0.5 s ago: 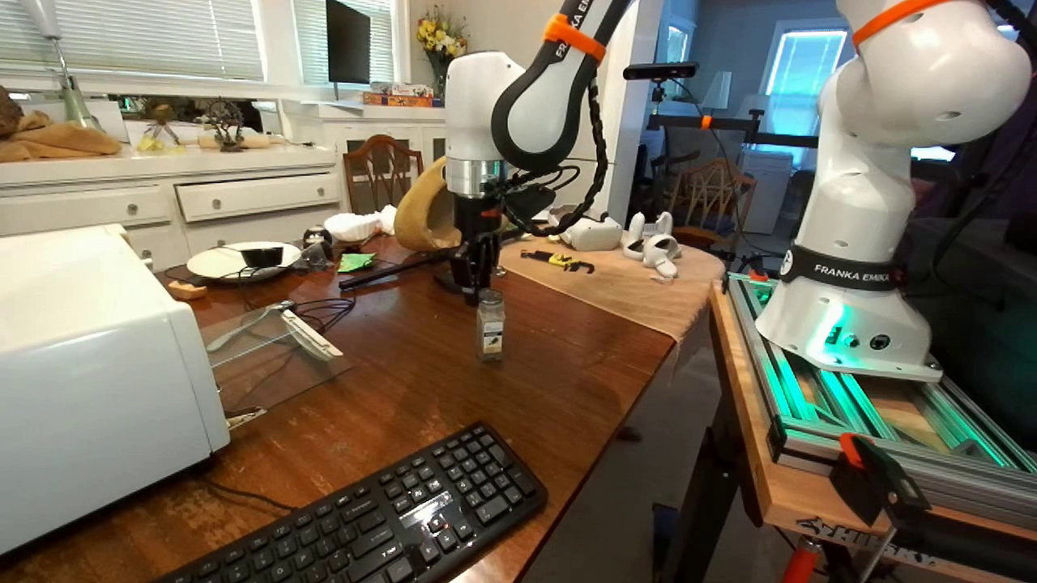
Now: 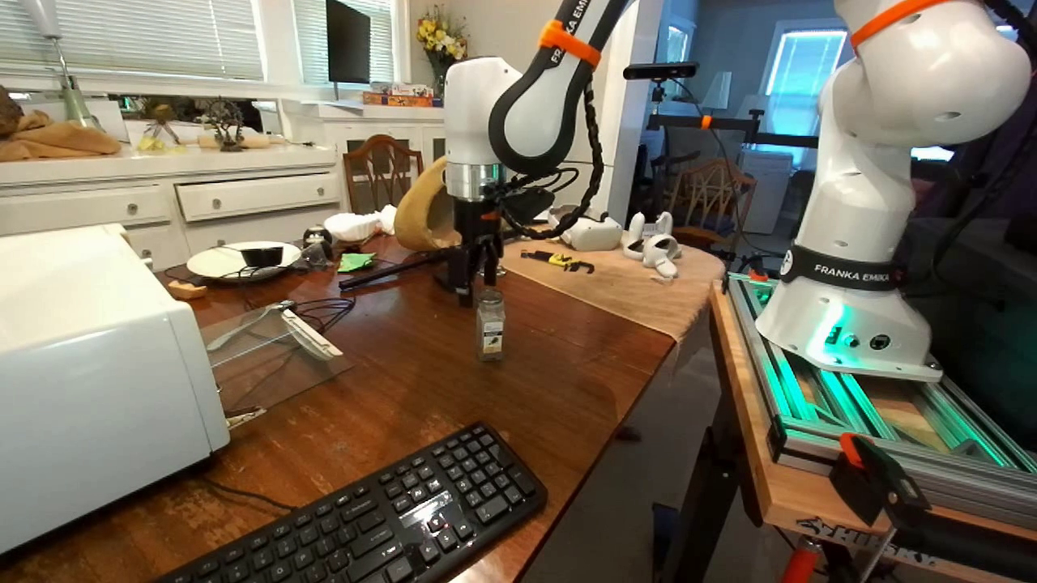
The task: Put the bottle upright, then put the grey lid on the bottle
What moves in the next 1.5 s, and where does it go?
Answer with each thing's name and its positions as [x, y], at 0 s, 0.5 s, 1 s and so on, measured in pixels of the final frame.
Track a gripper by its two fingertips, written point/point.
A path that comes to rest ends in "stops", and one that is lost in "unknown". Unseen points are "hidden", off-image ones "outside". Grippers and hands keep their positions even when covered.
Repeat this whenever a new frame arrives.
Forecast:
gripper: [488, 286]/[467, 306] [486, 277]/[462, 295] [487, 271]/[459, 288] [489, 266]/[459, 282]

